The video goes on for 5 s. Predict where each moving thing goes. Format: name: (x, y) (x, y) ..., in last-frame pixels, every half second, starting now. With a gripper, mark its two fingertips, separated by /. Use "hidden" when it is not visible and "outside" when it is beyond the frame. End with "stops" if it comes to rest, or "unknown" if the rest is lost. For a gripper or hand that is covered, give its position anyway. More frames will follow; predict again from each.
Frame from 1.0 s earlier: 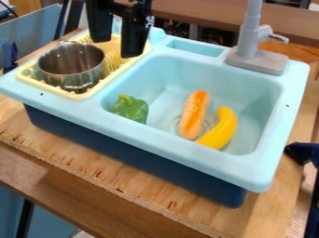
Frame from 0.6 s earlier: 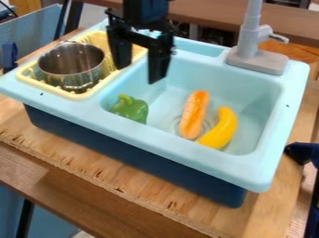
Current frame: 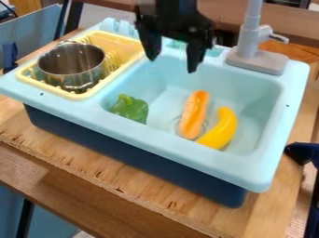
toy bread loaf: (194, 115) (194, 115) (194, 115) (188, 114) (187, 113) (161, 60) (112, 30) (91, 42) (70, 54) (66, 57) (69, 53)
black robot gripper: (152, 60)/(192, 72) (152, 89)/(189, 93) (163, 107)/(199, 110) (173, 117)/(200, 119) (175, 117)/(201, 119) (148, 65)/(175, 61) (99, 35)/(127, 29) (77, 49)/(105, 41) (55, 63)/(84, 53) (51, 65)/(79, 59) (52, 60)/(81, 56)

